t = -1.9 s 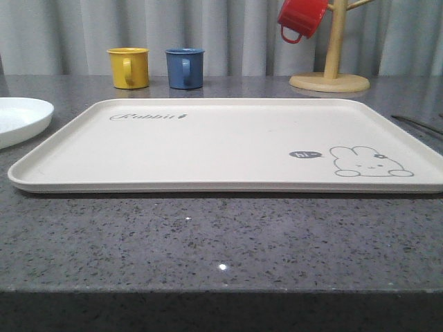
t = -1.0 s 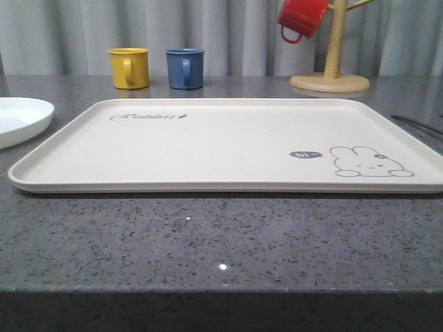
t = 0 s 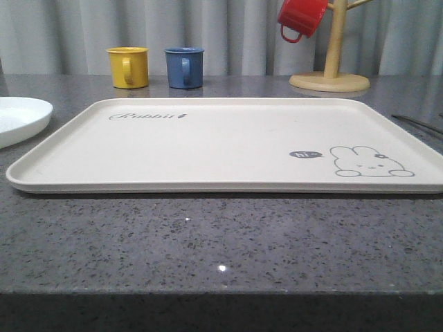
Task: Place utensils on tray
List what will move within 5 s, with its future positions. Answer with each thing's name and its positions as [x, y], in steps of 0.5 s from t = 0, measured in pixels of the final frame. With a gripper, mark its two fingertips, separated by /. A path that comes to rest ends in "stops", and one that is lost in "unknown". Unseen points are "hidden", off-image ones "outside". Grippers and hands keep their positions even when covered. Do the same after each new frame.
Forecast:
white plate: [19, 121] [19, 121] [19, 121] [19, 121] [19, 121] [19, 121] [8, 118] hidden hidden [150, 104] [153, 120]
left gripper: outside outside outside outside outside outside outside outside outside [195, 106]/[174, 95] [204, 132]/[184, 121]

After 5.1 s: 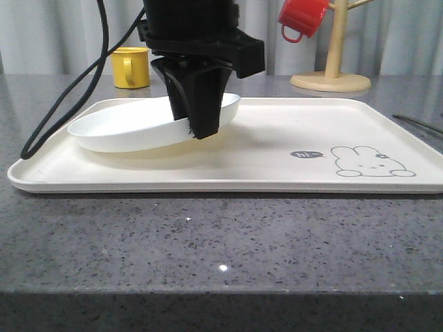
white plate: [154, 123] [154, 131] [156, 136] stops
left gripper: [206, 136]/[186, 125] [204, 152]/[182, 137] [206, 89]/[174, 80] outside outside outside outside outside outside outside outside

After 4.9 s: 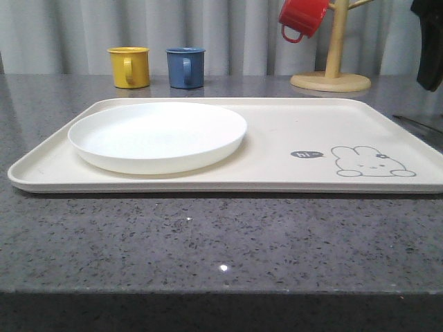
metal fork: [422, 125] [422, 125] [422, 125] [424, 121] [404, 93] [332, 119] [294, 134] [285, 141] [282, 144] stops
right gripper: [424, 87]/[434, 90] [428, 109]/[437, 111] [432, 131]/[441, 133] [437, 133]/[442, 134] [394, 97]/[402, 99] [311, 118]/[322, 119] [279, 129]/[289, 130] [273, 136]/[283, 137] [272, 129]/[293, 130] [322, 74]/[350, 75] outside

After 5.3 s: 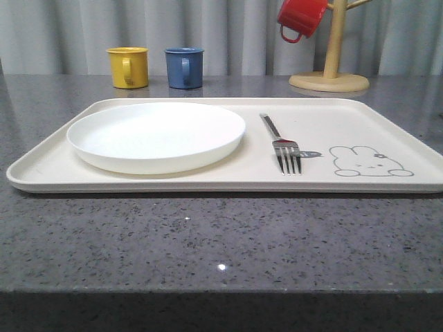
pair of metal chopsticks: hidden hidden hidden hidden hidden [342, 112] [330, 133] [327, 145] stops
right gripper: outside outside outside outside outside [334, 115]/[350, 118] [323, 136]/[339, 138] [325, 136]/[344, 138] [338, 102]/[367, 103] outside outside

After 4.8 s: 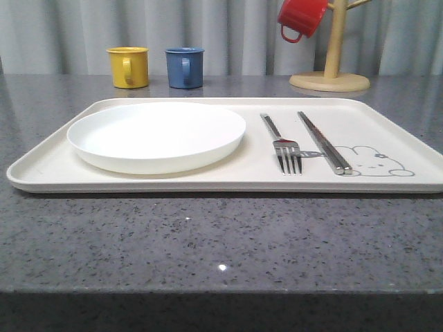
metal spoon: hidden hidden hidden hidden [423, 54] [396, 95] [389, 120] [383, 140] [382, 144] stops
right gripper: outside outside outside outside [401, 48]/[413, 51] [368, 82]/[378, 84] [363, 108]/[373, 110] [359, 128]/[369, 129] [353, 128]/[374, 130] [377, 71]/[389, 73] outside

